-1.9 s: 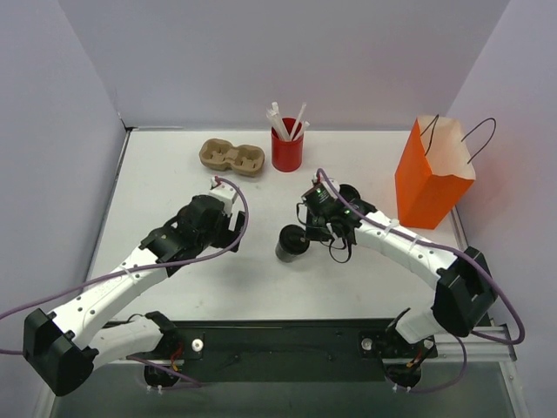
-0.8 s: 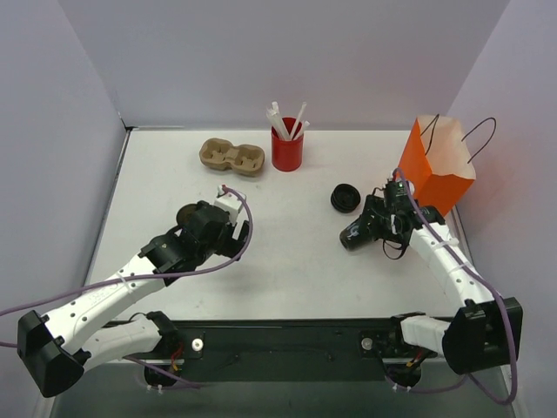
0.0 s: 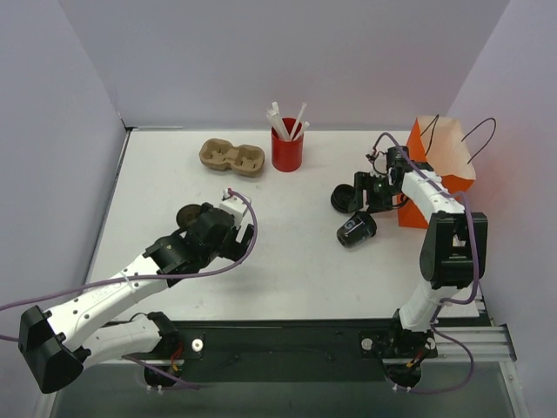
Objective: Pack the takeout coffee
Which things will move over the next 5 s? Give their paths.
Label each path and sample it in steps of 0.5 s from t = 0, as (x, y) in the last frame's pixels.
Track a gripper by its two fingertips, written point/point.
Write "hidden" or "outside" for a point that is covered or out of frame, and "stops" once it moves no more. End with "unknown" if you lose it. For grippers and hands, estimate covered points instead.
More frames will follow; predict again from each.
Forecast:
black lidded coffee cup: (356, 229) (359, 238) (359, 245) (360, 250) (361, 245) (372, 236) stops
robot's left gripper: (215, 229)/(244, 243) (215, 229)/(244, 243) (216, 229)/(245, 244) (217, 230)/(245, 245) (210, 227)/(240, 241) (180, 218)/(215, 226) (180, 219)/(215, 226) (181, 219)/(216, 226) (185, 220)/(219, 229) (189, 220)/(222, 231) (191, 221)/(224, 232)
robot's right gripper: (350, 210)/(365, 212) (355, 222)/(371, 225) (361, 233)/(373, 237) (364, 235)/(371, 237) (360, 232)/(368, 231) (365, 224)/(373, 222) (362, 224)/(371, 222) (353, 224)/(370, 221) (393, 164)/(412, 166) (412, 158)/(438, 163) (417, 157)/(423, 157)

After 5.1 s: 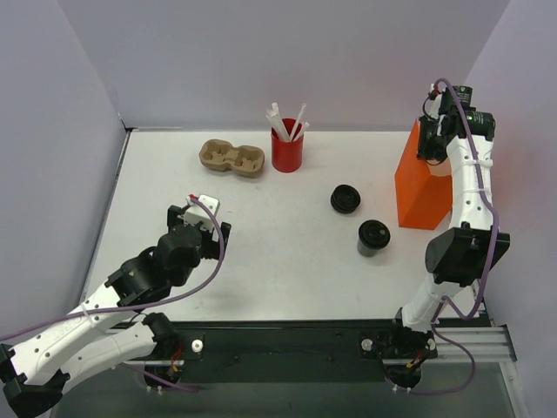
orange paper bag: (433, 172) (433, 147) (392, 127) (321, 188) (288, 218) stops
robot's left gripper: (191, 221)/(224, 232) (193, 221)/(225, 233) (180, 219)/(215, 227) (162, 219)/(199, 222) (162, 219)/(198, 222) (162, 219)/(199, 222) (173, 206)/(211, 210) (195, 152)/(231, 153) (204, 126)/(230, 126) (215, 148)/(238, 149) (222, 153)/(240, 155)
robot's right gripper: (419, 156)/(422, 157) (434, 134)/(434, 134) (386, 135)/(387, 135) (316, 204)/(316, 204) (300, 226)/(300, 226) (299, 228)/(301, 218) (301, 231)/(315, 202) (328, 238)/(356, 215) (337, 230)/(365, 226) (341, 219)/(370, 223) (340, 214)/(371, 218)

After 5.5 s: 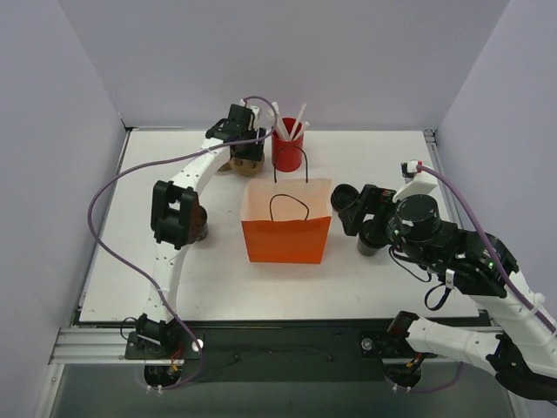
brown cardboard cup carrier: (231, 156) (230, 156) (228, 155) (225, 155) stops
brown cardboard cup carrier: (231, 159) (230, 158) (228, 157) (225, 157) stops
robot's left gripper: (240, 154)/(260, 157) (231, 154)/(250, 155) (226, 153)/(245, 155) (221, 152)/(240, 154) (217, 151)/(237, 153) (215, 145)/(231, 146) (210, 148)/(234, 149) (208, 157)/(231, 157) (212, 157)/(234, 159) stops

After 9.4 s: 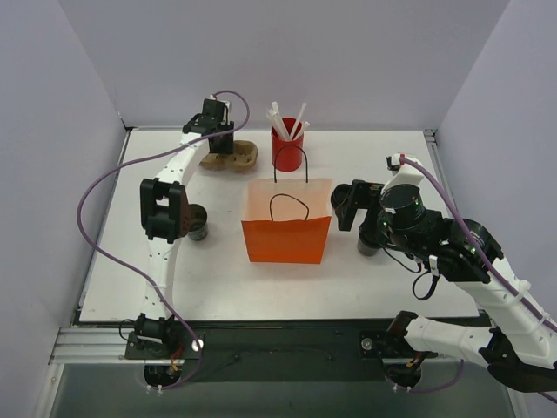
brown cardboard cup carrier: (225, 154) (225, 159) (225, 159) (225, 159) (225, 159) (225, 153) (225, 150) (220, 154) (218, 139) (243, 125) (234, 144)
robot's left gripper: (218, 151)/(230, 151) (216, 148)/(229, 148) (215, 148)/(230, 149) (215, 152)/(230, 153) (216, 155)/(230, 155) (219, 156)/(230, 156) (217, 144)/(228, 144) (212, 153)/(223, 152) (209, 140)/(221, 138) (233, 124)/(247, 122) (222, 141)/(235, 138)

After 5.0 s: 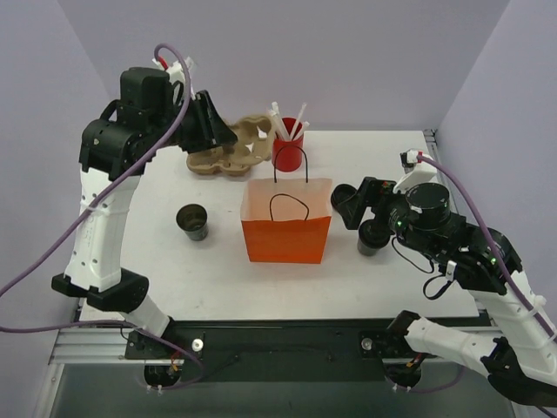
brown cardboard cup carrier: (232, 143) (269, 171) (275, 170) (278, 178) (278, 183) (279, 188) (281, 209) hidden hidden hidden hidden
robot's left gripper: (222, 141)/(235, 138) (258, 173)/(269, 168) (264, 172)/(275, 166) (269, 182)/(280, 176) (270, 187)/(281, 180) (271, 188)/(283, 182) (276, 189)/(282, 186) (271, 189)/(279, 187) (248, 189)/(266, 188) (239, 193)/(258, 193) (251, 197)/(251, 197)
robot's right gripper: (338, 207)/(368, 208) (325, 225)/(349, 207) (319, 229)/(340, 206) (299, 224)/(314, 198) (299, 213)/(301, 208) (301, 221)/(301, 221) (298, 228)/(299, 228) (304, 235)/(304, 234) (318, 222)/(326, 214) (326, 190)/(339, 189) (328, 202)/(342, 202)

